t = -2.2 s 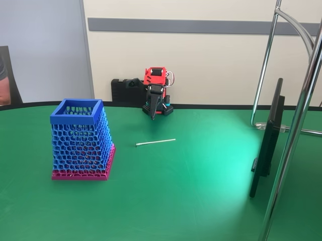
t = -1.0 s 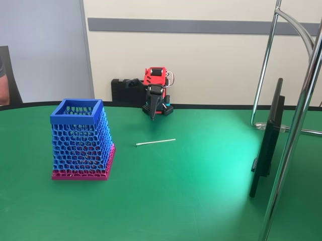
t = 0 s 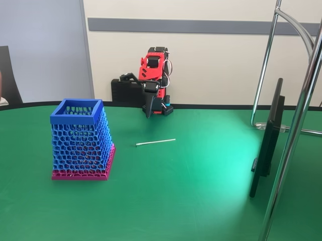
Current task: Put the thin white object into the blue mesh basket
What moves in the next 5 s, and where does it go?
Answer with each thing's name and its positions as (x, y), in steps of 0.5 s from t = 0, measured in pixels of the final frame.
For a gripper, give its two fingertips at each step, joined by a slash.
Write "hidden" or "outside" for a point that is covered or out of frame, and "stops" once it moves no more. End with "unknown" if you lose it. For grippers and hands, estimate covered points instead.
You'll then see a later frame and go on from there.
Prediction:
thin white stick: (155, 142) (155, 142) (155, 142) (155, 142) (155, 142) (155, 142) (155, 142) (155, 142) (155, 141) (154, 140) (137, 121)
gripper: (148, 118)/(148, 118) (146, 122)/(146, 122) (144, 129)/(145, 131) (145, 134)/(147, 137) (144, 137)/(146, 140) (144, 140)/(145, 142) (141, 141)/(142, 144) (141, 142)/(142, 145) (140, 143)/(141, 146) (140, 144)/(140, 144) (138, 144)/(138, 145)

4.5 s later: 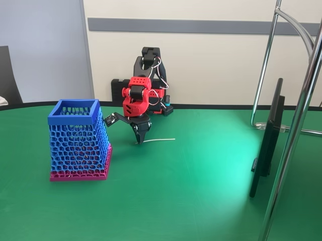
thin white stick: (154, 140) (137, 121) (120, 103) (97, 89) (80, 80) (76, 81) (80, 97) (87, 106) hidden hidden hidden
gripper: (140, 144)/(140, 144) (138, 144)/(138, 145) (123, 129)/(123, 129) (76, 67)/(76, 67) (72, 67)/(73, 67) (63, 53)/(63, 53) (71, 79)/(71, 80) (84, 100)/(87, 101) (96, 98)/(101, 98) (129, 97)/(135, 95) (152, 102)/(152, 102)

